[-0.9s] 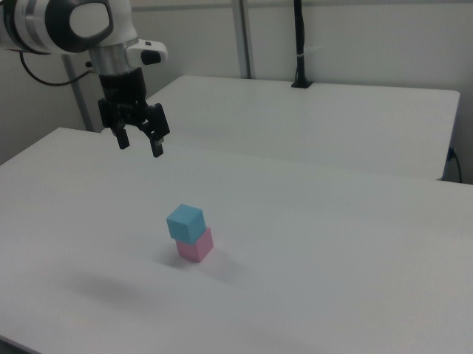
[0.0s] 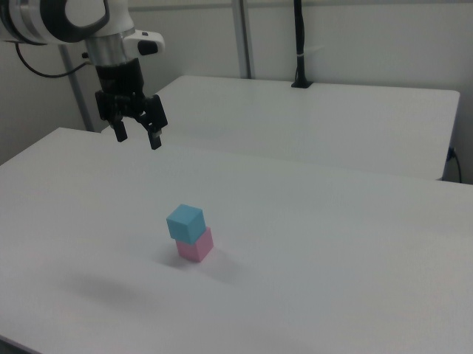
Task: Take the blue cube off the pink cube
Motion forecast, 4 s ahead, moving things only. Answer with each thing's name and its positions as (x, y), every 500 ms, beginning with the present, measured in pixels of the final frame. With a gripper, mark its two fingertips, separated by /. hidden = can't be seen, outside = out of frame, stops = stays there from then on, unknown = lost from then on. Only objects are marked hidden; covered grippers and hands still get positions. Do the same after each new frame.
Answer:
blue cube: (186, 223) (186, 223) (186, 223) (186, 223) (186, 223) (171, 219) (141, 210) (124, 213) (121, 221)
gripper: (157, 147)/(126, 141) (165, 144)/(134, 137) (177, 150)/(147, 144) (200, 196)/(168, 192) (201, 218)/(170, 214) (196, 224)/(176, 222) (160, 200)/(141, 199) (126, 219)/(109, 218) (130, 199)/(105, 197)

